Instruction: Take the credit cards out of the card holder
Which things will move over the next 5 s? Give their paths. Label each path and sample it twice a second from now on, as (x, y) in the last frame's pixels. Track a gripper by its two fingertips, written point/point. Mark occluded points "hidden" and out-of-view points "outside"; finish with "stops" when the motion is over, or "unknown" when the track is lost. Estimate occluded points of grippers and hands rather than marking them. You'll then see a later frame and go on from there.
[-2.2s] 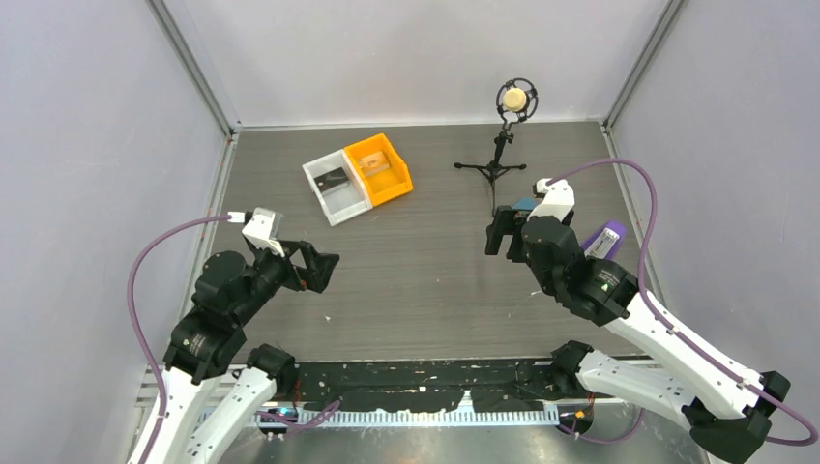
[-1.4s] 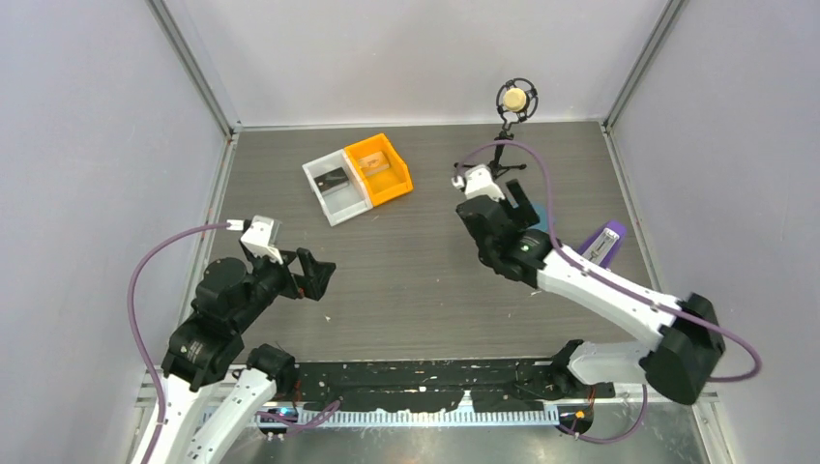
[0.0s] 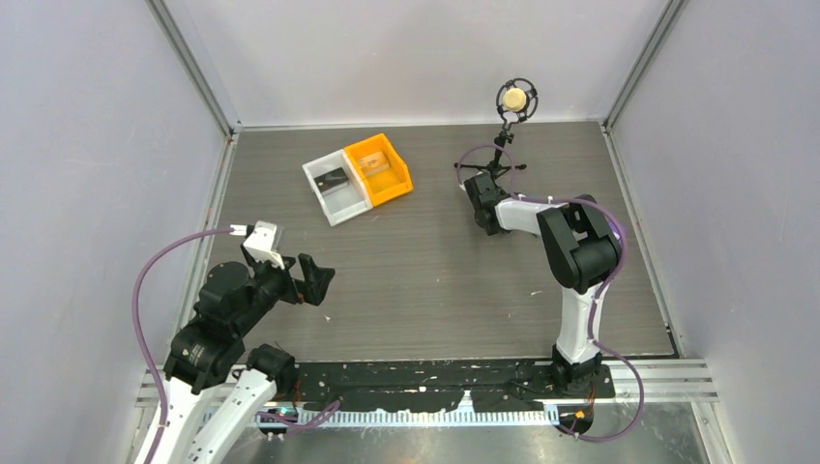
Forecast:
blue card holder: hidden (510, 237) hidden hidden (434, 327) (434, 328) (432, 328) (429, 328) (428, 326) (430, 320) (433, 314)
robot's left gripper: (297, 258)/(334, 268) (295, 258)/(333, 267) (293, 258)/(331, 267) (285, 261)/(325, 266) (317, 279)/(350, 279) (345, 294)/(373, 292) (352, 302)/(378, 299) (367, 307)/(391, 306) (373, 310)/(397, 309) (379, 309)/(403, 306) (389, 314)/(413, 311)
robot's right gripper: (522, 220)/(527, 215) (518, 225)/(519, 224) (460, 261)/(461, 260) (430, 329)/(431, 326) (436, 327)/(444, 316) (436, 323)/(444, 313) (434, 322)/(438, 317) (433, 319)/(435, 318) (441, 300)/(442, 299) stops

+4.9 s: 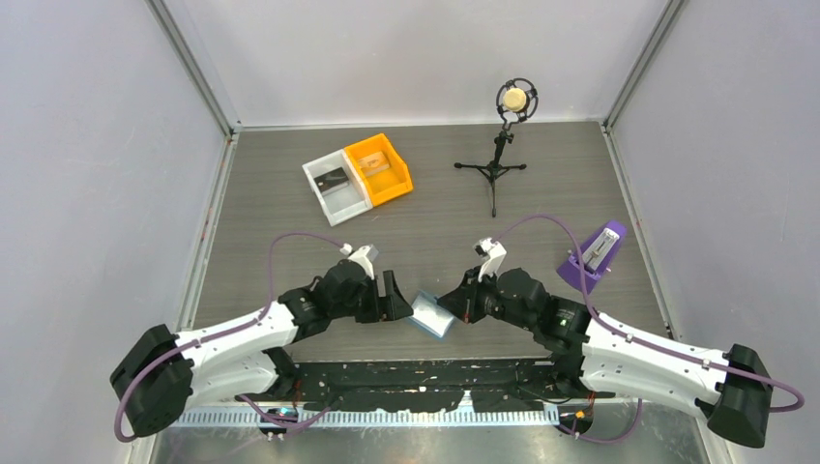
blue card holder: (432, 315) (438, 306) (443, 306) (443, 307) (443, 308) (449, 308) (452, 310) (454, 311) (454, 311) (454, 311) (446, 315)
robot's left gripper: (388, 313)/(412, 310) (391, 316)/(413, 314) (395, 318)/(416, 316) (405, 314)/(419, 312) (404, 313)/(417, 312) (415, 309)/(418, 308) (419, 309)/(420, 309) (420, 309)/(421, 308) (421, 309)/(421, 309) (421, 309)/(422, 309) (412, 311)/(413, 311)
robot's right gripper: (440, 300)/(441, 300) (457, 290)/(458, 289) (471, 297)/(473, 297) (475, 304)/(476, 304) (476, 304)/(477, 304) (476, 306)/(480, 306) (463, 288)/(481, 286) (439, 300)/(460, 295) (432, 302)/(453, 298) (438, 297)/(455, 294) (462, 304)/(475, 302)

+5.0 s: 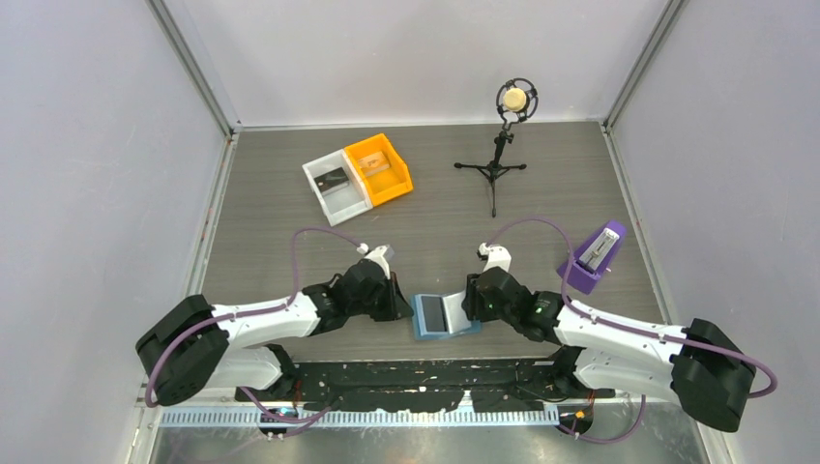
black credit card: (433, 314) (431, 315) (430, 316) (428, 317) (429, 317) (430, 317) (430, 317) (431, 317) (434, 315) (440, 310) (448, 302)
robot's right gripper: (463, 305)/(477, 302) (459, 286)/(466, 285) (433, 300)/(437, 299) (445, 320)/(450, 319) (445, 316)/(448, 315) (443, 317)/(446, 317) (439, 317)/(443, 317) (441, 315)/(442, 315) (444, 315)/(444, 315) (449, 313)/(449, 313) (459, 304)/(460, 304)

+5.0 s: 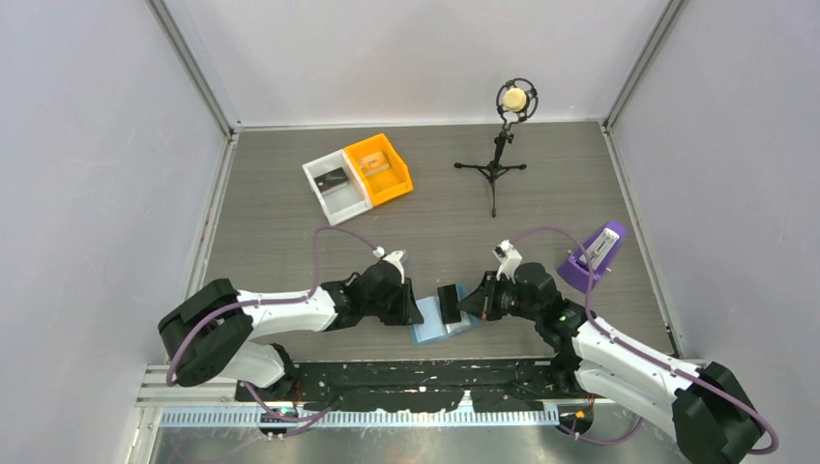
black credit card: (448, 304) (447, 258) (415, 264) (410, 269) (406, 275) (396, 276) (356, 250) (320, 206) (318, 178) (322, 171) (324, 169)
robot's left gripper: (419, 319)/(423, 319) (402, 279)/(429, 277) (375, 269)/(404, 261) (384, 277)/(406, 268) (404, 280)/(404, 279) (394, 278)/(395, 278) (348, 252)/(349, 252) (315, 205)/(315, 205) (314, 176)/(315, 176) (321, 168)/(322, 167) (321, 168)/(322, 167)
robot's right gripper: (459, 305)/(459, 305) (458, 262)/(458, 261) (425, 270)/(426, 270) (423, 277)/(424, 277) (418, 294)/(420, 290) (433, 293)/(446, 273) (430, 300)/(443, 280) (424, 307)/(443, 282) (422, 309)/(442, 285) (413, 307)/(435, 284) (414, 300)/(437, 278)

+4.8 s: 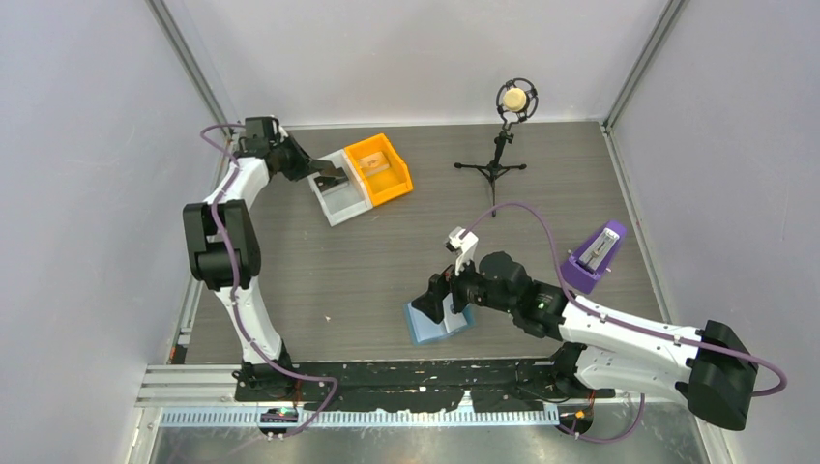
robot's left gripper: (321, 168)/(321, 167) (320, 170)/(322, 169) (320, 169)/(322, 167) (317, 163)/(322, 158) (309, 159)/(316, 152) (325, 181)/(335, 175) (352, 274)/(364, 272) (350, 292)/(362, 290) stops
robot's right gripper: (413, 302)/(436, 281) (415, 298)/(438, 277) (418, 295)/(441, 275) (418, 289)/(442, 270) (418, 286)/(443, 267) (426, 289)/(454, 274) (442, 305)/(455, 299) (422, 318)/(446, 307) (417, 323)/(444, 311) (413, 322)/(442, 310) (417, 319)/(431, 314)

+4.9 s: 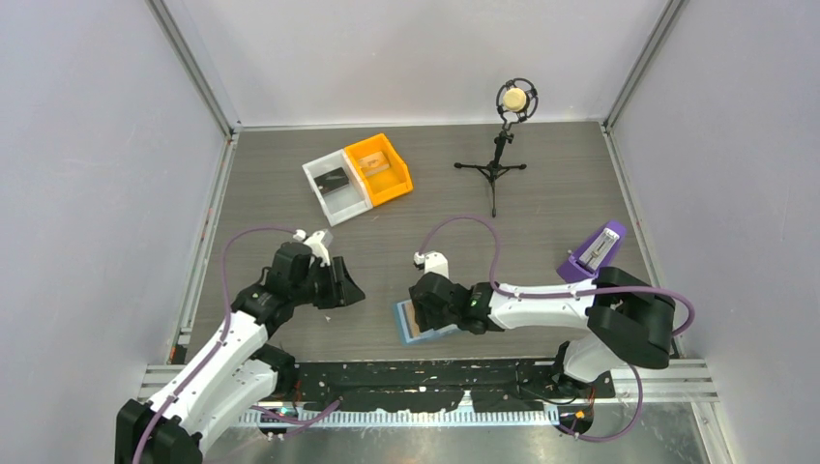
robot's left gripper: (351, 296)/(363, 294) (362, 306)/(374, 304) (385, 305)/(391, 304) (405, 302)/(410, 302) (419, 307)/(424, 307) (442, 299)/(447, 299) (438, 295)/(444, 295) (407, 293)/(414, 292) (401, 315)/(404, 314) (401, 313)/(408, 312) (349, 283)/(372, 281)
robot's right gripper: (417, 319)/(433, 313) (420, 318)/(426, 316) (419, 315)/(421, 315) (416, 315)/(419, 314) (418, 312)/(433, 309) (440, 303)/(460, 298) (432, 305)/(441, 302) (419, 320)/(427, 317) (419, 320)/(426, 318) (416, 319)/(430, 315) (410, 313)/(434, 303)

